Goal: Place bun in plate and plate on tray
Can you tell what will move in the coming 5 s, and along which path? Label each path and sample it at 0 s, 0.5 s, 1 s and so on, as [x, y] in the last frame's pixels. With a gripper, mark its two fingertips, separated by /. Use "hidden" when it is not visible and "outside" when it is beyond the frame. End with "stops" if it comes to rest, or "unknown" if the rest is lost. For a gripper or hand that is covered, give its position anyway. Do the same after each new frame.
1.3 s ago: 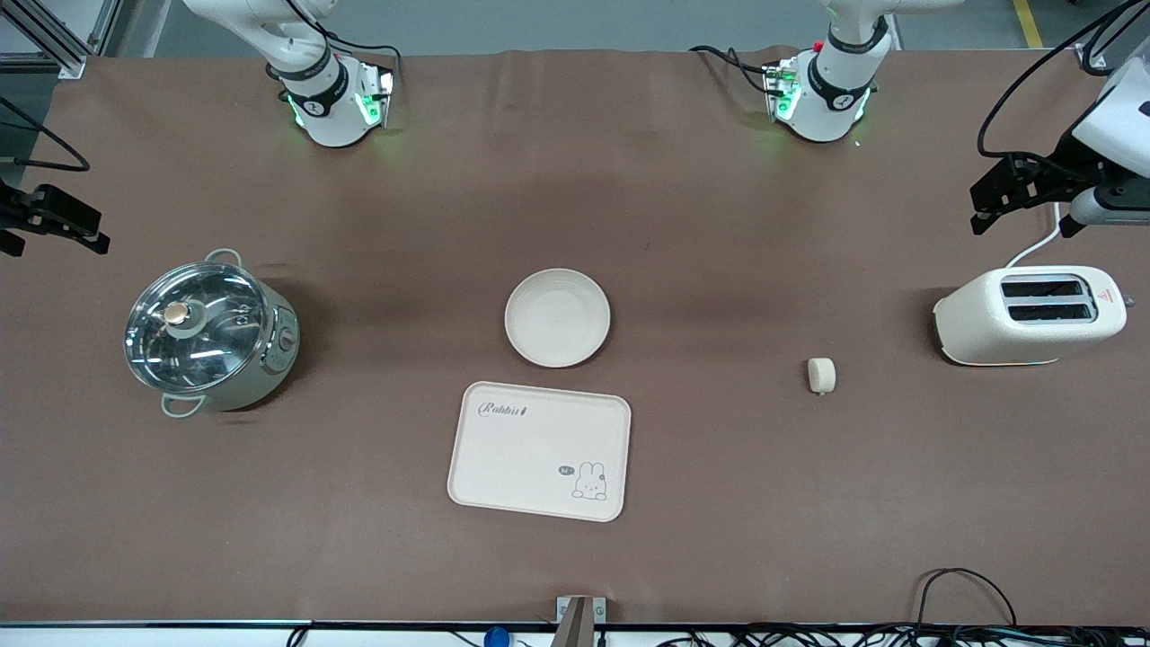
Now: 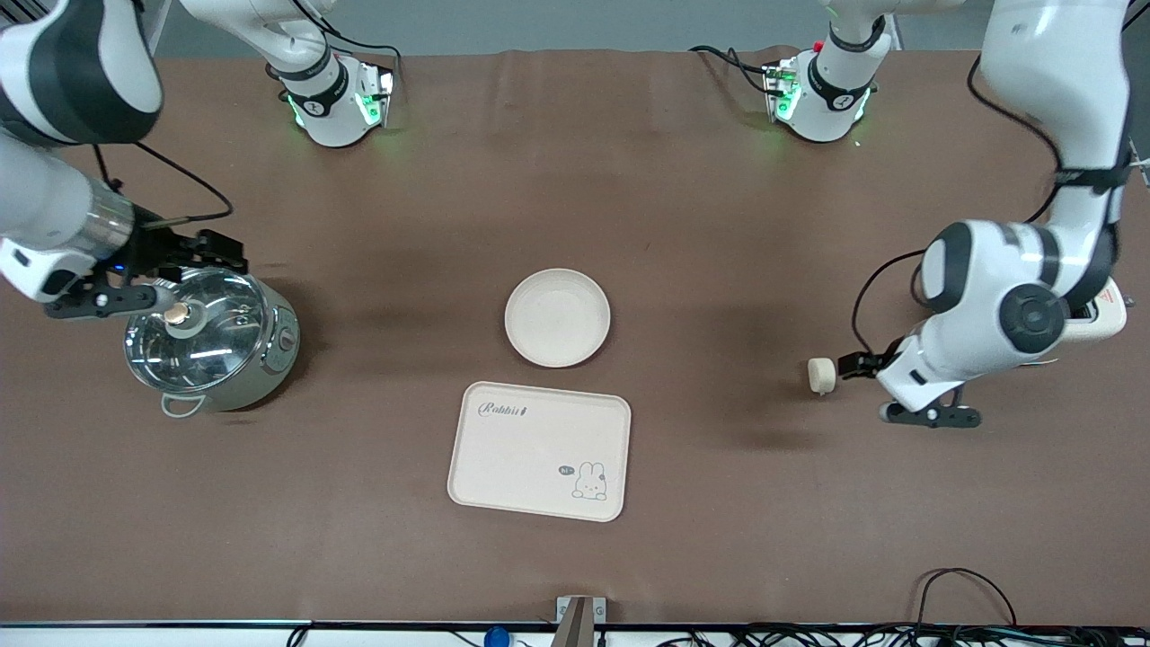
small white bun: [821, 376] [821, 376] [814, 376] [803, 377] hidden hidden [561, 329] [549, 336] [544, 358] [544, 385] [526, 428]
round cream plate: [557, 316] [557, 316] [557, 316] [557, 316] [557, 316] [557, 316] [557, 316] [558, 318] [559, 335] [560, 359] [539, 400]
robot's left gripper: [847, 375]/[900, 378] [809, 383]/[854, 385] [810, 380]/[828, 381] [749, 371]/[753, 372] [610, 326]/[614, 326] [565, 322]/[583, 316] [564, 332]/[609, 319] [598, 345]/[647, 334] [792, 386]/[855, 386] [916, 296]/[992, 301] [933, 228]/[1013, 233]
robot's right gripper: [183, 276]/[243, 268] [301, 285]/[354, 278] [339, 283]/[387, 278] [395, 282]/[437, 279] [446, 283]/[485, 284] [476, 300]/[514, 303] [498, 307]/[522, 309] [508, 308]/[517, 309] [512, 313]/[513, 313] [517, 339]/[518, 339] [484, 403]/[485, 403]

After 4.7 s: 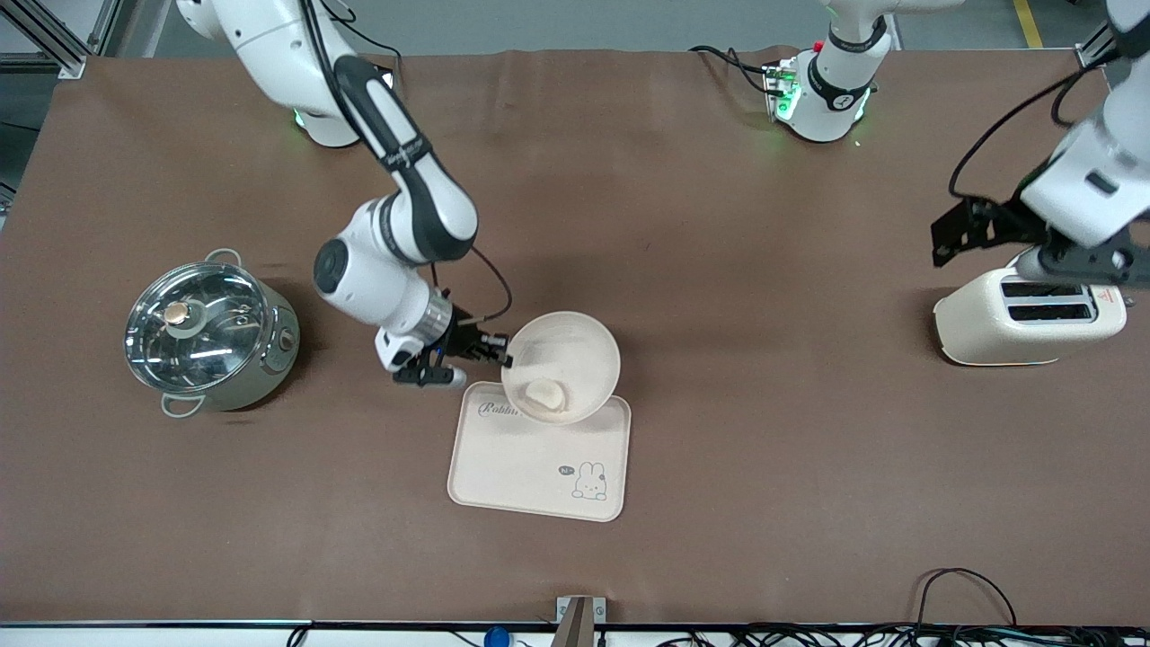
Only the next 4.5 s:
small white bun: [544, 394] [518, 445] [523, 458] [526, 460] [521, 467] stops
round cream plate: [561, 367] [529, 417] [535, 431] [537, 433] stops
robot's left gripper: [937, 262]/[1017, 267] [928, 226]/[1006, 230] [938, 227]/[1018, 232] [945, 233]/[1025, 237] [948, 236]/[1029, 239] [948, 236]/[1029, 239] [956, 238]/[1036, 240] [960, 245]/[1039, 246] stops
robot's right gripper: [508, 362]/[509, 362] [473, 416]/[474, 416] [479, 428]/[481, 428] [482, 430]/[484, 430] [480, 436]/[481, 436] [470, 439]/[490, 441] [408, 411]/[452, 417] [227, 333]/[280, 339] [52, 222]/[121, 230] [41, 212]/[114, 219]

